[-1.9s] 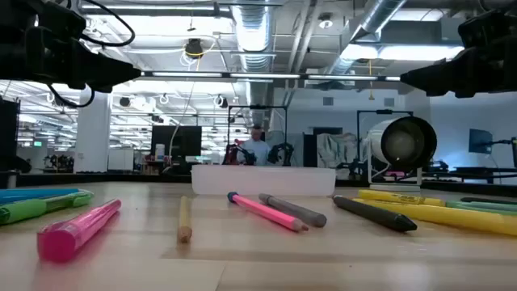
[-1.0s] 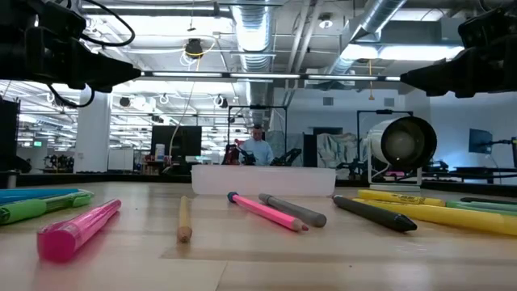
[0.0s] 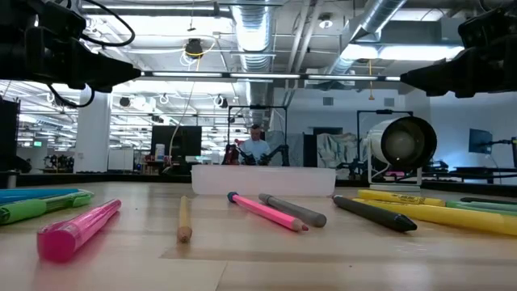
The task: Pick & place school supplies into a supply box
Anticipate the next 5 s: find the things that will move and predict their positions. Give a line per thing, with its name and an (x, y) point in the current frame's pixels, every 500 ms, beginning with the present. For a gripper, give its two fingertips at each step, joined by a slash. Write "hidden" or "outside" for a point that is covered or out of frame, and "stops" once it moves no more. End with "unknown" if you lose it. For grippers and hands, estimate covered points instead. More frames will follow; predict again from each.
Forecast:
robot's left gripper: (140, 73)/(133, 69) (140, 73)/(133, 69) (140, 73)/(133, 69) (140, 73)/(133, 69) (140, 73)/(133, 69) (140, 72)/(133, 68) (139, 68)/(132, 60) (142, 78)/(138, 69) (143, 77)/(139, 70) outside outside
robot's right gripper: (407, 77)/(400, 79) (407, 77)/(400, 79) (407, 77)/(400, 79) (407, 77)/(400, 79) (407, 77)/(400, 79) (407, 77)/(400, 79) (407, 66)/(400, 70) (404, 66)/(398, 72) (396, 76)/(393, 79) (394, 84)/(392, 88) (406, 21)/(402, 27)

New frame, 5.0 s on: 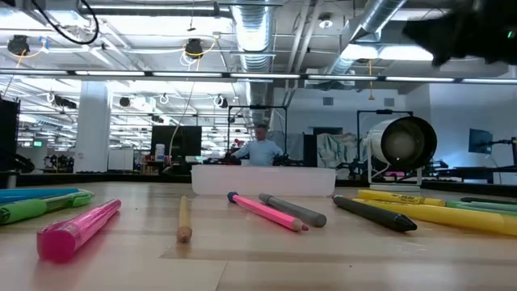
robot's left gripper: outside outside (166, 24)/(161, 18) (128, 58)/(119, 54) (45, 132)/(36, 143) (17, 142)/(4, 153) (10, 168)/outside (4, 200)/outside outside outside outside
robot's right gripper: (406, 21)/(402, 27) outside outside/(342, 3) (345, 8)/(341, 12) (333, 22)/(329, 24) (345, 9)/(337, 14) outside/(350, 4) (361, 3)/(351, 6) (357, 6)/(348, 9) (363, 33)/(354, 36) (409, 107)/(404, 112)

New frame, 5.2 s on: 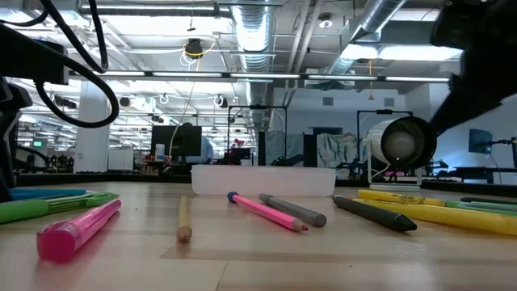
blue pen: (35, 196) (35, 195) (34, 195) (21, 185) (74, 131) (223, 132) (246, 140) (249, 187) stops
robot's left gripper: outside outside outside outside (100, 133)/(98, 136) (235, 131)/(237, 133) (253, 140)/(254, 141) (253, 141)/(256, 144) (250, 141)/(251, 143) (227, 132)/(224, 136) (185, 72)/(178, 77)
robot's right gripper: (434, 127)/(431, 132) (488, 146)/(485, 150) outside outside/(515, 190) (502, 181)/(500, 182) (498, 180)/(496, 180) (490, 180)/(490, 179) (483, 180)/(483, 179) (505, 196)/(508, 197) (515, 206)/outside outside

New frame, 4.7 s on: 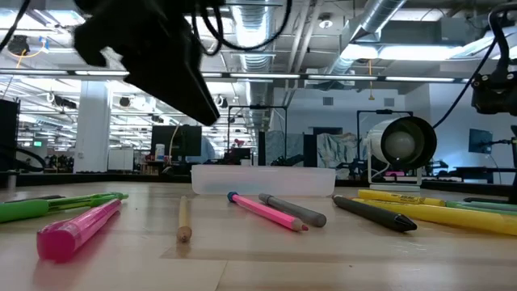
slim black pen: (498, 202) (502, 203) (506, 203) (508, 203) (509, 203) (503, 202) (494, 200) (494, 200) (494, 200) (491, 198) (488, 162)
robot's left gripper: (216, 117)/(212, 121) (145, 45)/(136, 48) (108, 6)/(99, 8) (107, 12)/(100, 15) (107, 12)/(101, 15) (107, 12)/(101, 15) (107, 12)/(101, 15) (107, 12)/(101, 15) (107, 12)/(101, 15) (107, 12)/(101, 15) (110, 7)/(104, 10)
robot's right gripper: outside outside outside outside outside outside outside outside outside outside (500, 165)/(500, 164)

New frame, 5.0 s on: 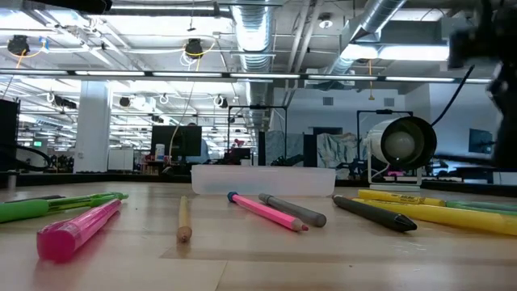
slim black pen: (488, 162) (355, 99) (281, 112) (273, 150) (269, 167) (265, 184) (263, 191) stops
black pen: (29, 201) (29, 201) (29, 201) (29, 201) (29, 201) (29, 201) (29, 201) (29, 201) (22, 201) (13, 201) (13, 201)
robot's left gripper: (110, 7)/(104, 10) (110, 6)/(104, 9) (110, 8)/(104, 12) (111, 7)/(106, 13) (112, 6)/(108, 12) (101, 46)/(96, 48) (70, 108)/(58, 106) (56, 164)/(35, 174) (37, 196)/(11, 209) (12, 201)/outside outside
robot's right gripper: (500, 165)/(500, 164) (347, 100)/(346, 100) (275, 113)/(275, 112) (269, 150)/(269, 149) (263, 146)/(266, 143) (275, 98)/(279, 93) (345, 24)/(350, 20) (356, 9)/(361, 7) (356, 10)/(360, 8) (350, 18)/(355, 15) (350, 20)/(354, 18)

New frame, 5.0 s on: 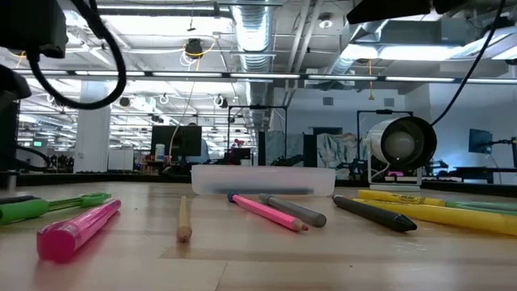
green pen with rubber grip: (47, 206) (47, 206) (47, 206) (47, 206) (47, 206) (49, 206) (53, 206) (61, 205) stops

